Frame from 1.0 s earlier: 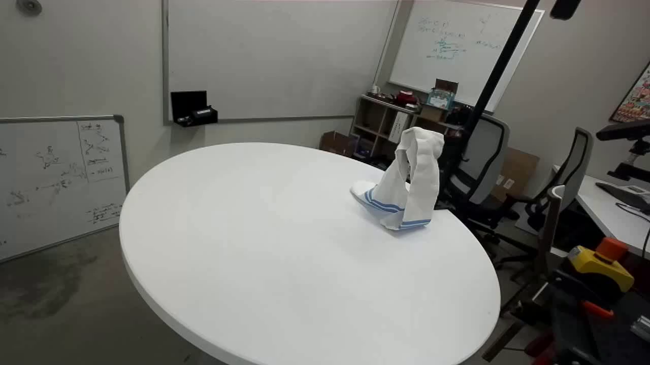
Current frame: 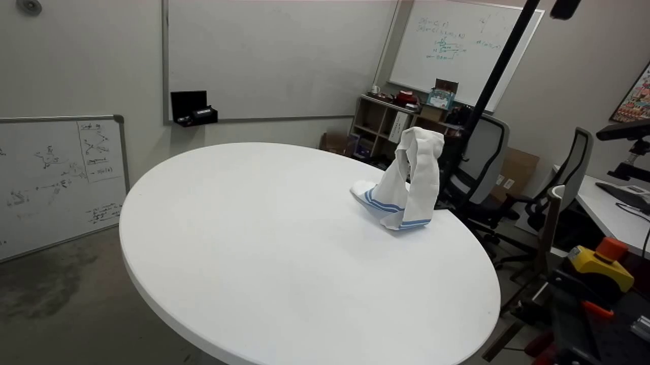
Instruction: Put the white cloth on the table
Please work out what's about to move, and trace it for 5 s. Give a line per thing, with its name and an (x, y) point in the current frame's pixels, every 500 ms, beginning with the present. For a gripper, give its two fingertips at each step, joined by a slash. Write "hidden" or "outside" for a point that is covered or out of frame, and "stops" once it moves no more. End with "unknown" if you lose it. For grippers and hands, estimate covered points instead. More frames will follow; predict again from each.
gripper: (558, 18)/outside (558, 18)/outside (557, 19)/outside (545, 26)/(562, 3) (501, 35)/(484, 14) (474, 59)/(447, 46) (464, 87)/(433, 81) (464, 106)/(432, 106) (463, 120)/(431, 123) (451, 126)/(419, 129) (444, 125)/(413, 127)

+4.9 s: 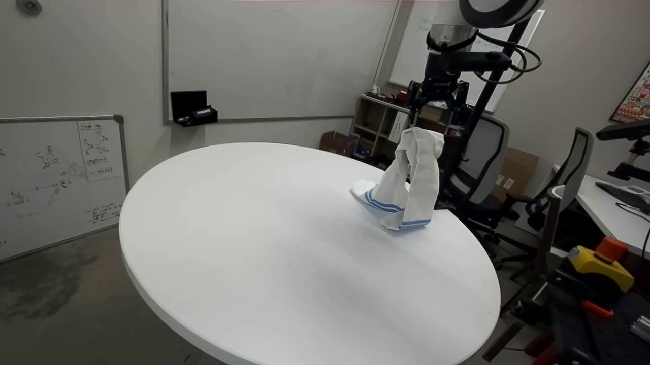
white cloth with blue stripes: (405, 185) (405, 185) (405, 184) (404, 182) (397, 156) (402, 136) (418, 127) (444, 148) (445, 187) (442, 210) (433, 245)
gripper: (445, 125)/(413, 126) (443, 131)/(413, 133) (427, 135)/(414, 136) (419, 133)/(417, 133) (417, 103)/(415, 102) (416, 47)/(414, 46) (438, 19)/(436, 17) (475, 49)/(474, 48) (482, 103)/(480, 103) (474, 132)/(473, 132) (469, 143)/(462, 149)

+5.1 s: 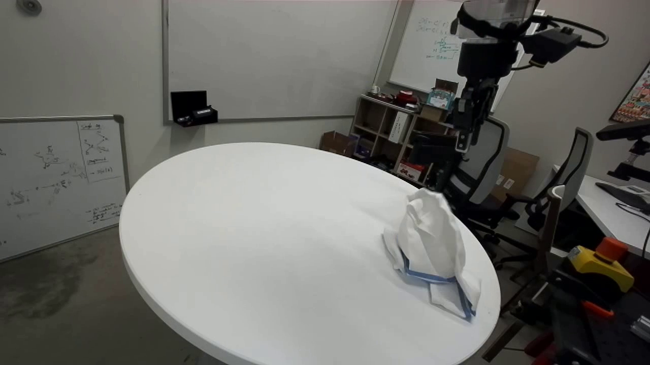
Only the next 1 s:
gripper: (469, 143)/(461, 150) (465, 128)/(444, 137) (460, 114)/(437, 115)

